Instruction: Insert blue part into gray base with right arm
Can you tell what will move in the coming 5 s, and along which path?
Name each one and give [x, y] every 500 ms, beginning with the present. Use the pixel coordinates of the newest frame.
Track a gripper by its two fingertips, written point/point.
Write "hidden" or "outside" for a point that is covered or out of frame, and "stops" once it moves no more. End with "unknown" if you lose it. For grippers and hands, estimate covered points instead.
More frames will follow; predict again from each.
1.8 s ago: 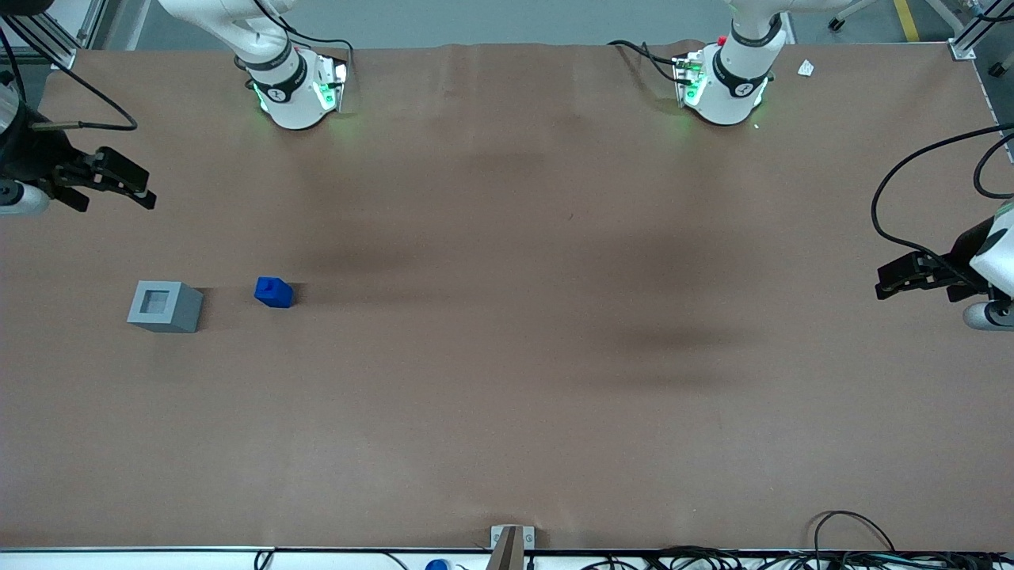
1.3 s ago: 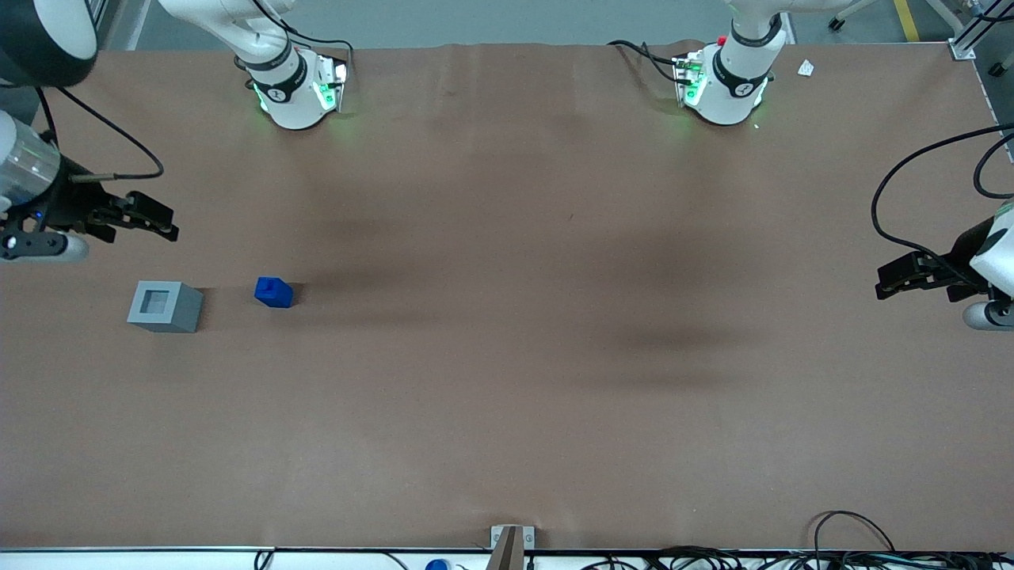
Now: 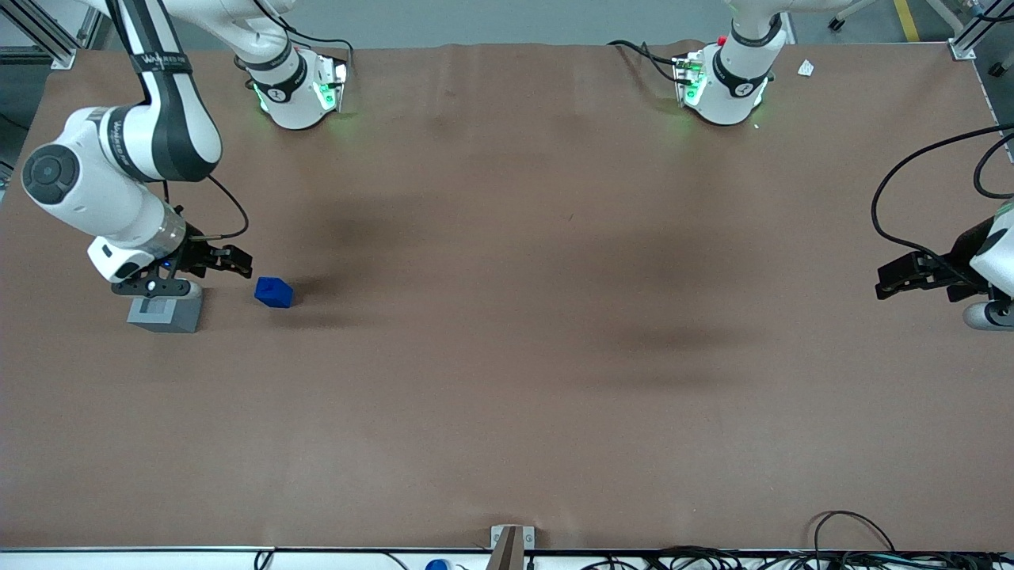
blue part: [274, 293] [274, 293] [274, 293] [274, 293] [258, 292] [242, 292] [211, 290] [175, 288] [153, 288] [146, 291] [138, 294]
gripper: [205, 273]/[248, 273] [223, 280]/[261, 282] [238, 283]/[272, 284] [249, 283]/[280, 285] [258, 285]/[279, 286] [245, 283]/[267, 284] [190, 282]/[213, 283] [158, 279]/[181, 280] [127, 277]/[150, 278] [114, 283]/[137, 285] [117, 286]/[139, 288]

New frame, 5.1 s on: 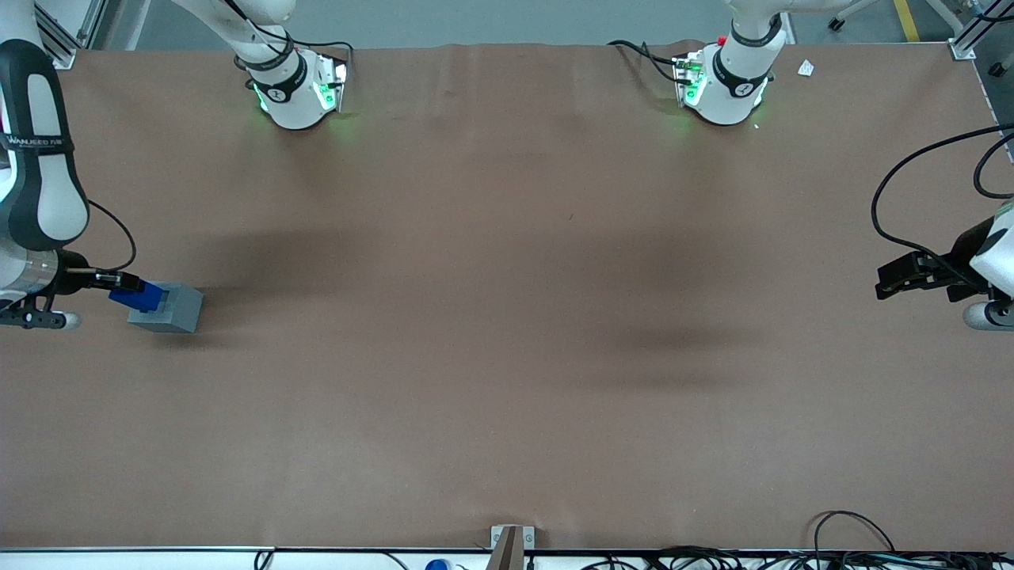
gripper: [118, 285]/[141, 286] [124, 285]/[146, 287] [126, 286]/[148, 288] [125, 286]/[147, 287] [124, 286]/[146, 287] [126, 283]/[148, 283] [128, 280]/[150, 280] [123, 288]/[146, 288] [126, 292]/[148, 292] [112, 293]/[151, 293] [77, 277]/[122, 276]

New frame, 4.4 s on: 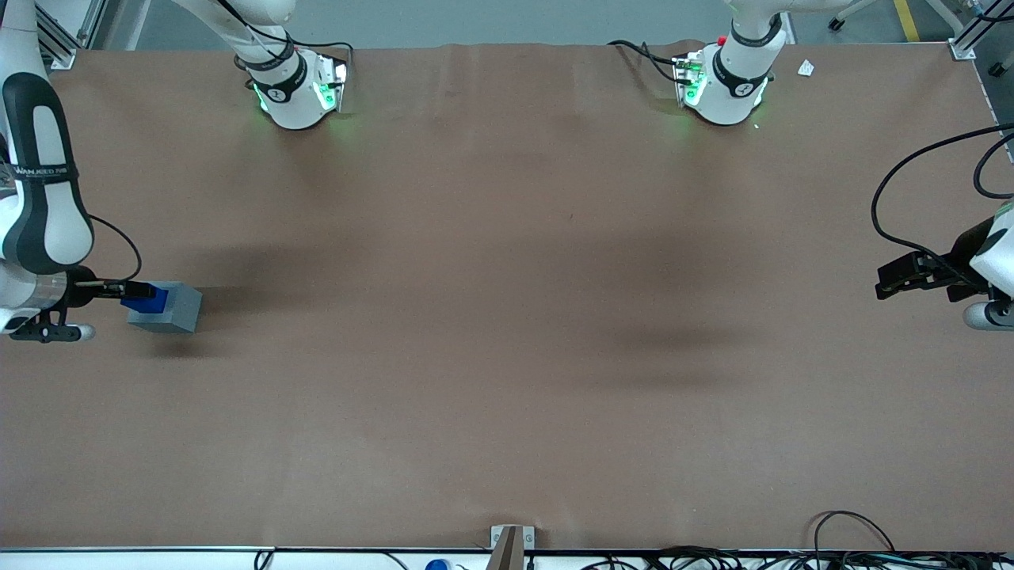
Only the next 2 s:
gripper: [118, 292]/[152, 292] [86, 281]/[130, 281] [59, 259]/[111, 255] [53, 226]/[112, 222] [54, 180]/[116, 177]

